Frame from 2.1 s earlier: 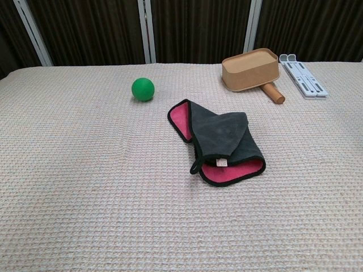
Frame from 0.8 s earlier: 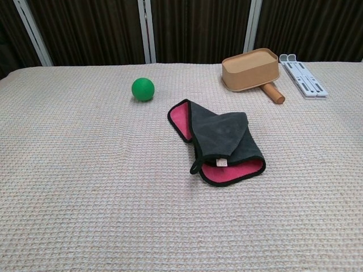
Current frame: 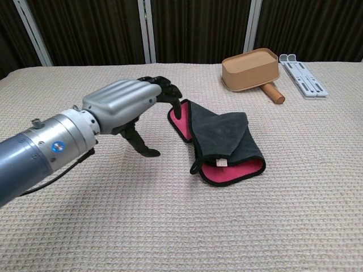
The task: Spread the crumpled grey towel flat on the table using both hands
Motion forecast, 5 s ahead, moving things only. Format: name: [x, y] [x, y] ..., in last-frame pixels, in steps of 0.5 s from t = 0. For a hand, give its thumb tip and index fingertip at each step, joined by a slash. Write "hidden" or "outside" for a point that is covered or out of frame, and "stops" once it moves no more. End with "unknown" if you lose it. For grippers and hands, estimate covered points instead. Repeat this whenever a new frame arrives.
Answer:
grey and pink towel: [220, 143] [220, 143] [220, 143] [220, 143] [220, 143] [220, 143] [220, 142] [218, 133] [211, 111] [191, 82] [200, 70]
left robot hand: [159, 154]/[179, 118] [192, 173]/[209, 139] [197, 177]/[213, 144] [200, 177]/[216, 144] [200, 165]/[212, 142] [200, 157]/[204, 145] [199, 150]/[199, 144] [199, 101]/[201, 93] [211, 52]/[213, 44] outside outside

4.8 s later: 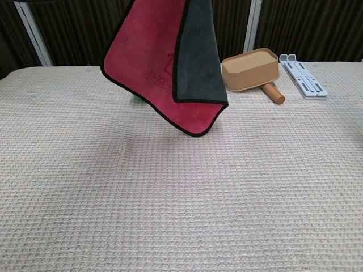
grey and pink towel: [173, 61] [240, 84] [261, 90] [255, 91] [249, 92] [244, 88] [238, 85] [237, 78] [236, 74] [235, 65] [229, 69]
left robot hand: outside [270, 2]/[275, 0] outside outside outside outside outside outside outside outside [183, 14]/[183, 7]
right robot hand: outside outside [340, 129]/[332, 82] [306, 133]/[302, 88] [272, 131]/[274, 90] [260, 125]/[270, 96] [267, 110]/[275, 100] [291, 89]/[298, 83] [294, 43]/[303, 35] [285, 5]/[292, 0] [296, 41]/[306, 33]

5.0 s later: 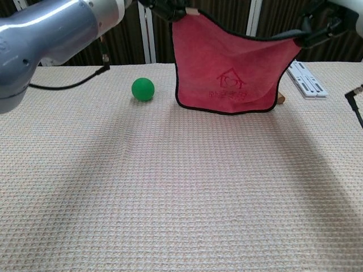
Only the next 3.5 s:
grey and pink towel: [229, 69] [228, 104] [229, 128] [230, 135] [234, 145] [238, 162] [239, 165] [239, 165]
left robot hand: [183, 14]/[183, 7] [167, 92]/[166, 84] [161, 118]/[157, 112] [161, 137]/[157, 130] [163, 154]/[161, 146] [160, 183]/[167, 165] [129, 182]/[146, 147] [82, 167]/[103, 125]
right robot hand: [296, 41]/[306, 33] [297, 110]/[309, 104] [304, 142]/[316, 135] [306, 163]/[318, 156] [308, 182]/[319, 176] [315, 205]/[326, 196] [323, 225]/[307, 162] [356, 224]/[336, 151]

